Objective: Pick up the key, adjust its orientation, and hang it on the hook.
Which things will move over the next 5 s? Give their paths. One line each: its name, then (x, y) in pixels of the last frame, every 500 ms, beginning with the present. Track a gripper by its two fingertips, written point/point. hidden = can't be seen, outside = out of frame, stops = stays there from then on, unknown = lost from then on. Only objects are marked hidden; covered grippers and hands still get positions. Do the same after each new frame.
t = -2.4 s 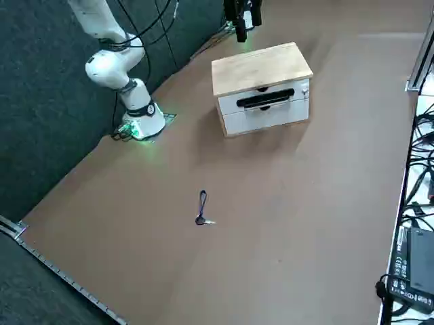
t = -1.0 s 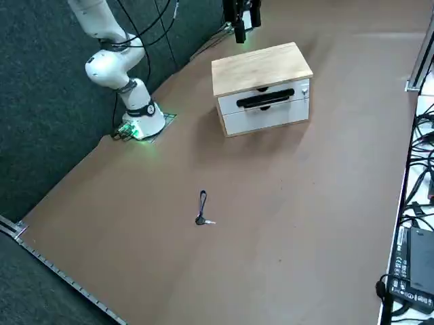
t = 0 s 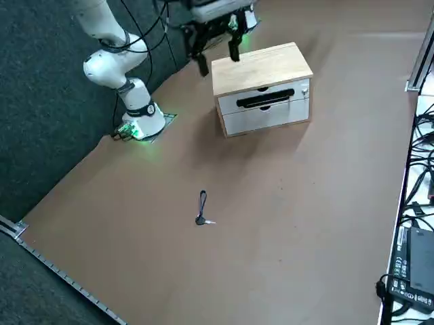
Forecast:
black two-finger gripper: (205, 75)/(236, 61) (176, 104)/(210, 92) (165, 131)/(199, 122) (168, 153)/(199, 146) (172, 172)/(199, 167) (178, 182)/(204, 179) (184, 193)/(209, 190) (186, 196)/(210, 195) (187, 199)/(210, 197) (188, 201)/(210, 200) (193, 201)/(205, 200)

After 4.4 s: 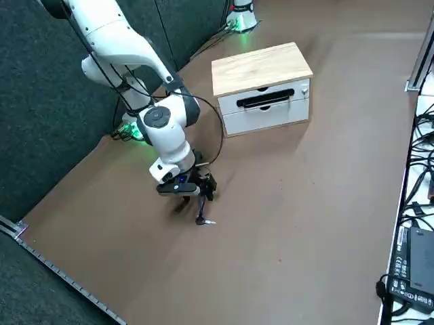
key with blue strap: (203, 210) (202, 210) (201, 210) (205, 202) (208, 195) (211, 188) (222, 170) (233, 153) (246, 141) (261, 133) (275, 124)
black two-finger gripper: (187, 201)/(210, 200) (192, 201)/(206, 200) (197, 201)/(202, 200) (199, 193)/(204, 192) (202, 184)/(207, 183) (204, 176)/(209, 175) (211, 162)/(216, 160) (219, 148)/(223, 145) (232, 140)/(235, 136) (248, 135)/(250, 131) (264, 129)/(265, 125)

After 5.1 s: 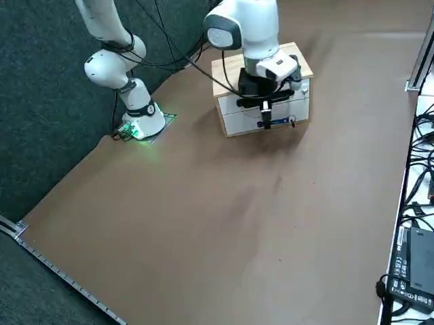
key with blue strap: (277, 123) (290, 116) (294, 112) (298, 108) stops
black two-finger gripper: (267, 129)/(268, 124) (283, 123)/(281, 119) (288, 119)/(286, 115) (294, 115)/(291, 112) stops

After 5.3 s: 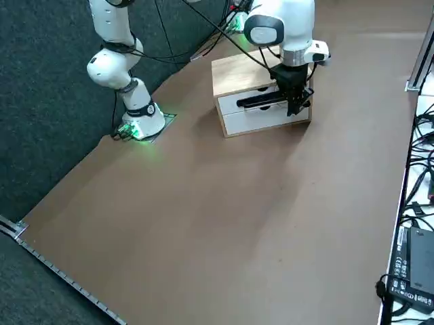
black two-finger gripper: (296, 114)/(293, 111) (296, 114)/(293, 111) (297, 115)/(292, 110) (298, 116)/(289, 109) (299, 117)/(287, 108) (299, 120)/(284, 110) (299, 124)/(281, 111) (288, 136)/(273, 119) (276, 119)/(269, 100) (263, 95)/(267, 75) (252, 74)/(264, 53)

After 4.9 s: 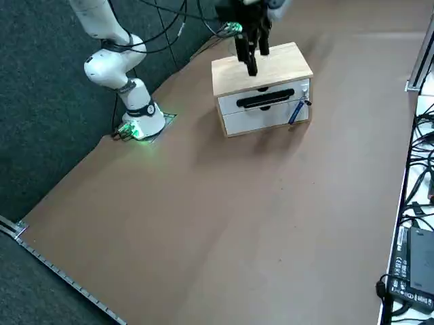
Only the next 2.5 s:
black two-finger gripper: (253, 76)/(264, 55) (246, 64)/(259, 44) (239, 52)/(254, 32) (233, 43)/(249, 23) stops

